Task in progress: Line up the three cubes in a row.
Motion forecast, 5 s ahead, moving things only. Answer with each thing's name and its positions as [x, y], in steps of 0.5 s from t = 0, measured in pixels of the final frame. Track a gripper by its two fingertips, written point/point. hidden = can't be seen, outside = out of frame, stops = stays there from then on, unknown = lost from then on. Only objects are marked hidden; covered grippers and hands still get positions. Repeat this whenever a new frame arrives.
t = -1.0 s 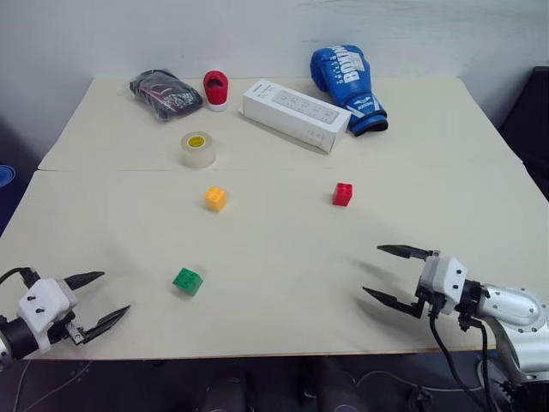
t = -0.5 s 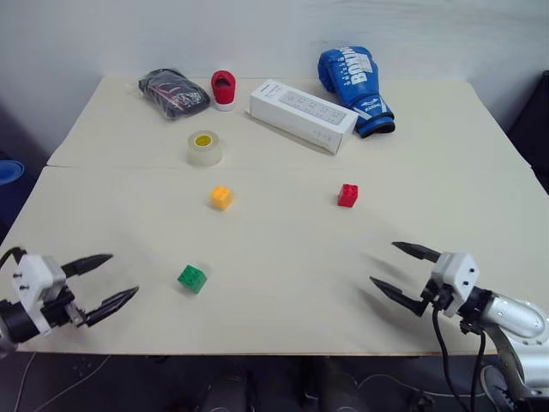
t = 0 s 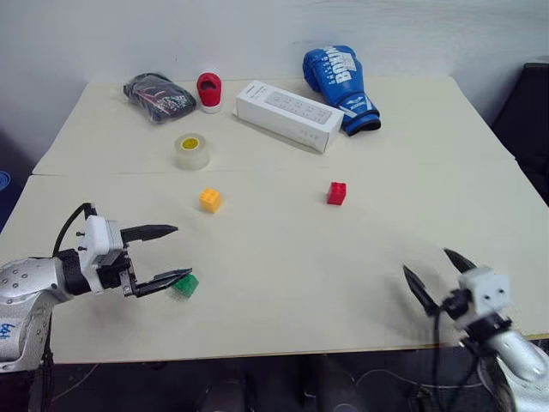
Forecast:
red toy brick: [337, 193] [337, 193] [337, 193] [313, 206] [318, 252] [322, 262] [323, 262] [326, 262] stops
green toy brick: [184, 284] [184, 283] [182, 283] [184, 283] [185, 283] [187, 282] [187, 282] [190, 280] [213, 274] [266, 265] [276, 262]
yellow toy brick: [210, 200] [210, 200] [210, 200] [210, 200] [212, 199] [214, 199] [214, 199] [219, 198] [222, 197] stops
left gripper: [178, 228]/[192, 270] [194, 236]/[208, 276] [190, 239]/[206, 279] [191, 238]/[207, 277] [198, 246]/[207, 290] [128, 271]/[144, 307] [141, 265]/[167, 293] [175, 265]/[202, 281] [210, 267]/[228, 277] [268, 255]/[275, 275] [281, 248]/[281, 275]
right gripper: [443, 249]/[403, 265] [374, 183]/[337, 192] [347, 185]/[329, 188] [312, 190]/[305, 211] [311, 238]/[313, 258] [340, 224]/[339, 266] [354, 230]/[353, 279] [355, 234]/[355, 284] [361, 234]/[359, 284] [380, 241]/[374, 291] [384, 241]/[375, 291]

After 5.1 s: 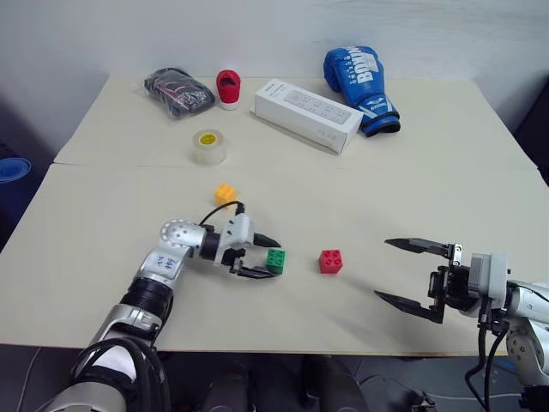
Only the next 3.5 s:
yellow toy brick: [224, 196] [224, 196] [222, 196] [219, 196] [210, 196] [207, 231] [217, 248] [221, 255]
left gripper: [281, 246]/[280, 275] [140, 234]/[165, 259] [150, 217]/[182, 233] [214, 180]/[240, 192] [207, 188]/[225, 201] [208, 219]/[215, 242] [221, 232]/[220, 261] [218, 231]/[215, 264]
right gripper: [384, 241]/[374, 291] [383, 221]/[367, 264] [385, 214]/[362, 254] [387, 208]/[359, 245] [391, 214]/[362, 250] [391, 222]/[365, 260] [392, 226]/[367, 266] [392, 227]/[368, 268]

